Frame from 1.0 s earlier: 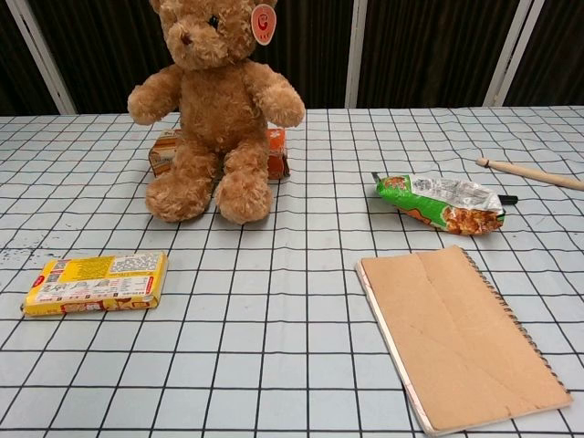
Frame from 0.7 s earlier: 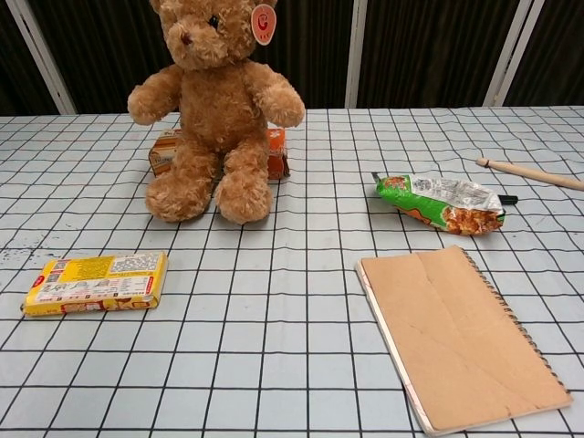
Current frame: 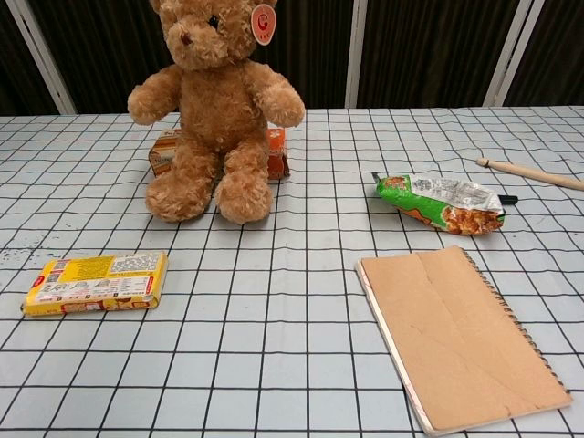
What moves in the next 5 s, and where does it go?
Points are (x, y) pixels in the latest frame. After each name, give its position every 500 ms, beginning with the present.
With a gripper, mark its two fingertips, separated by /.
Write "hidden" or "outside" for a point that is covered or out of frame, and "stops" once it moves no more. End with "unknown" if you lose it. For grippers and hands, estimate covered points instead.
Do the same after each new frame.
orange-tipped robot gripper: outside outside (62, 144)/(57, 101) (117, 121)/(103, 95) (153, 111)/(137, 93) (165, 113)/(148, 96) (175, 113)/(157, 95) (168, 105)/(154, 93) stops

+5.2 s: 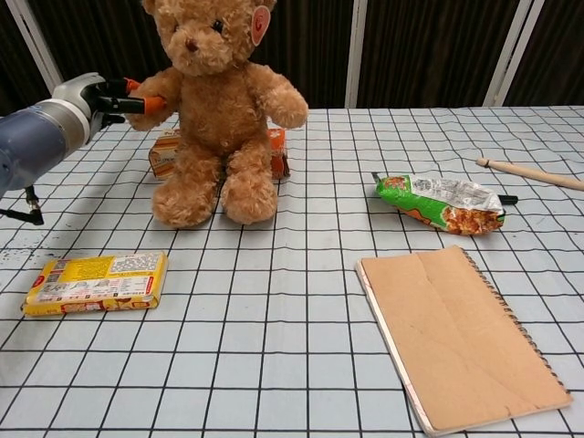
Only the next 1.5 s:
orange-tipped robot gripper: (165, 102)/(152, 90) (166, 97)/(153, 82) (154, 90)/(141, 68) (125, 81)/(117, 53)

